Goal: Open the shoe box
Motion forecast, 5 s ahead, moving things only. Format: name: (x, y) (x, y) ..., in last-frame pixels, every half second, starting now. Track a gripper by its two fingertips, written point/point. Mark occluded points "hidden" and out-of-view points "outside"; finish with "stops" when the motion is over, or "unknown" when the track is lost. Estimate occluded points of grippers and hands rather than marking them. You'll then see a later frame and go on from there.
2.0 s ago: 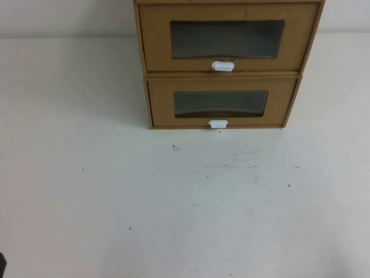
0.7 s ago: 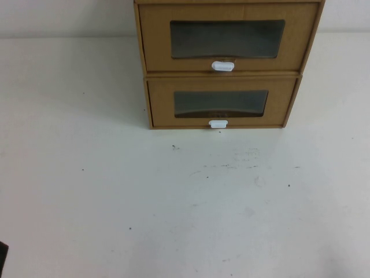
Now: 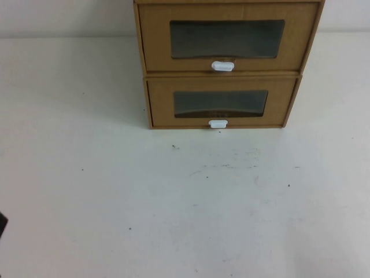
right gripper: outside outside outside outside outside outside outside outside (333, 94)/(334, 114) (277, 95)/(275, 114) (241, 92)/(238, 110)

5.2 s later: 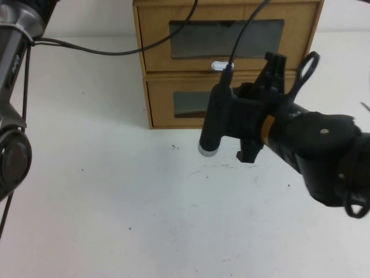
right gripper: (232, 90)/(230, 108) (230, 85)/(227, 103) (227, 80)/(225, 97) (225, 75)/(224, 90) (224, 69)/(223, 84) (223, 64)/(222, 77) (222, 61)/(222, 74) (222, 61)/(222, 73) stops

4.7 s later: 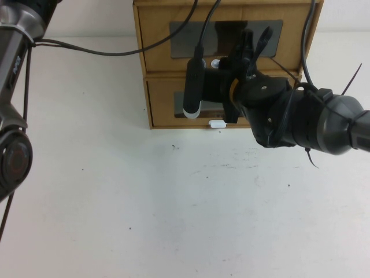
brown cardboard shoe box drawer with window and white handle: (227, 38) (227, 38) (228, 46) (230, 55) (233, 71) (236, 88) (239, 94) stops
right gripper: (223, 60)/(222, 69) (221, 63)/(221, 71) (225, 73)/(224, 82) (225, 91)/(224, 100) (227, 122)/(226, 132) (228, 156)/(227, 166) (231, 168)/(230, 177) (238, 168)/(234, 184) (248, 159)/(237, 192) (254, 164)/(240, 210) (292, 177)/(280, 227)

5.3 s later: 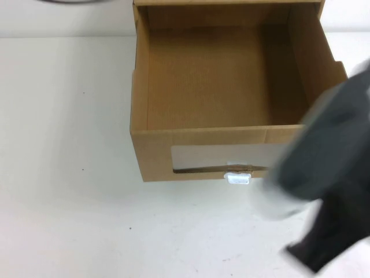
left gripper: outside outside (0, 84)/(12, 87) (2, 128)/(14, 131) (5, 172)/(16, 175) (6, 191)/(17, 194) (6, 192)/(17, 195) stops
right gripper: (330, 182)/(318, 235) outside outside outside (358, 224)/(354, 236) outside outside outside outside outside outside

